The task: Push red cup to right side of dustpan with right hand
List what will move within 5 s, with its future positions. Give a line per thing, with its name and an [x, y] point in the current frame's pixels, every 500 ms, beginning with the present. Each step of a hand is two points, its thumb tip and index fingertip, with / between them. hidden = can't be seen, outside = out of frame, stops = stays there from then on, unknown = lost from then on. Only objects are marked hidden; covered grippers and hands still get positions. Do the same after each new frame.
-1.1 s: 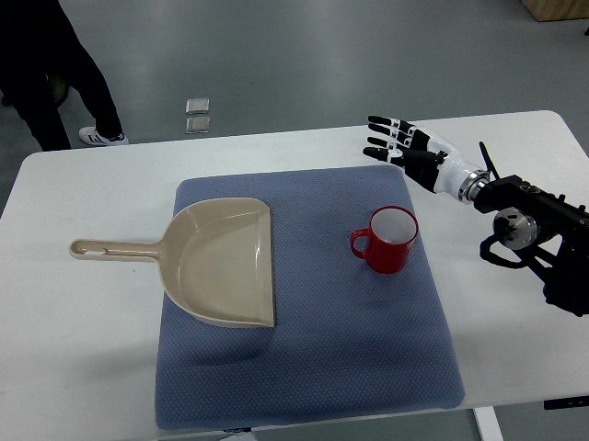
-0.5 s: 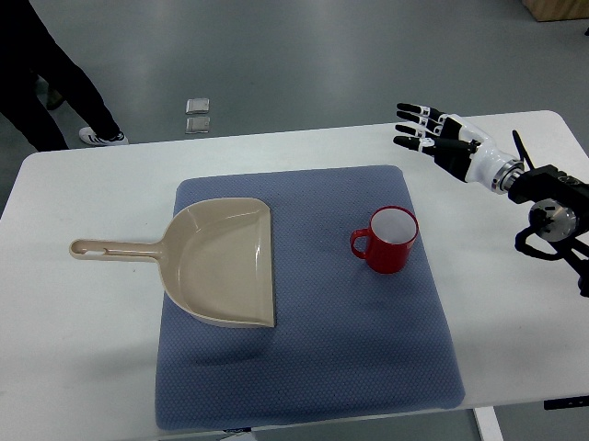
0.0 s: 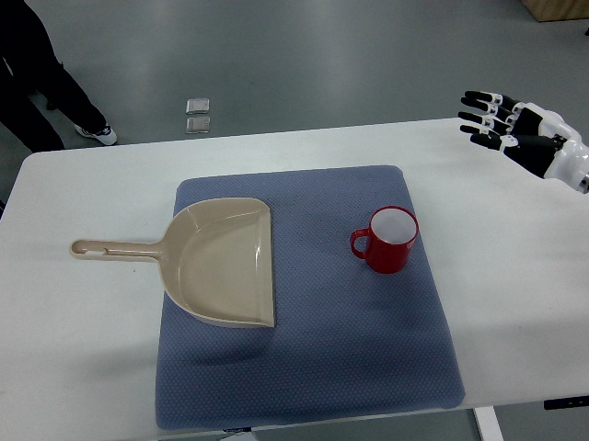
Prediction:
red cup: [388, 240] [388, 240] [388, 240] [388, 240] [388, 240] [388, 240] [388, 240] [388, 240] [385, 241] [380, 244] [376, 246]
black and white robot hand: [470, 139]/[466, 94] [480, 178]/[477, 129] [451, 209]/[447, 162] [427, 232]/[421, 186] [417, 235]/[410, 188] [408, 239]/[399, 191] [399, 244]/[389, 195] [392, 249]/[381, 198] [383, 253]/[372, 201] [370, 257]/[362, 205] [363, 258]/[357, 206]
human hand: outside [20, 104]/[24, 110] [61, 74]/[67, 79] [98, 58]/[102, 63] outside outside outside outside outside outside outside

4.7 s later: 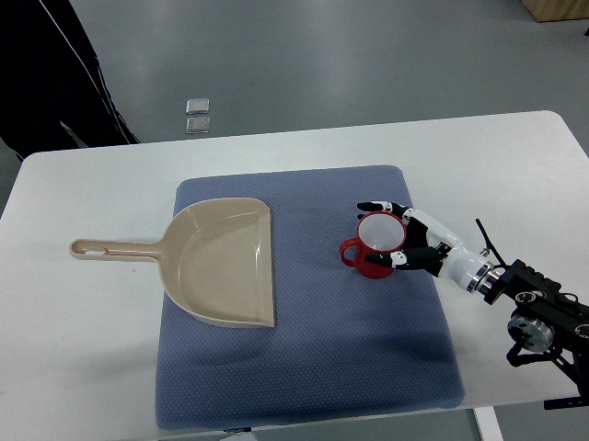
red cup: [377, 245] [374, 246] [372, 247] [368, 249] [359, 254] [346, 260] [329, 268] [321, 272] [316, 275] [312, 278] [311, 279]
black and white robot hand: [365, 258]/[358, 206] [362, 259]/[356, 206] [359, 259]/[353, 207] [355, 262]/[349, 210] [345, 269]/[340, 217] [333, 277]/[326, 224] [318, 284]/[310, 230] [316, 284]/[306, 228] [318, 281]/[305, 224] [335, 262]/[322, 207] [376, 213]/[370, 169]

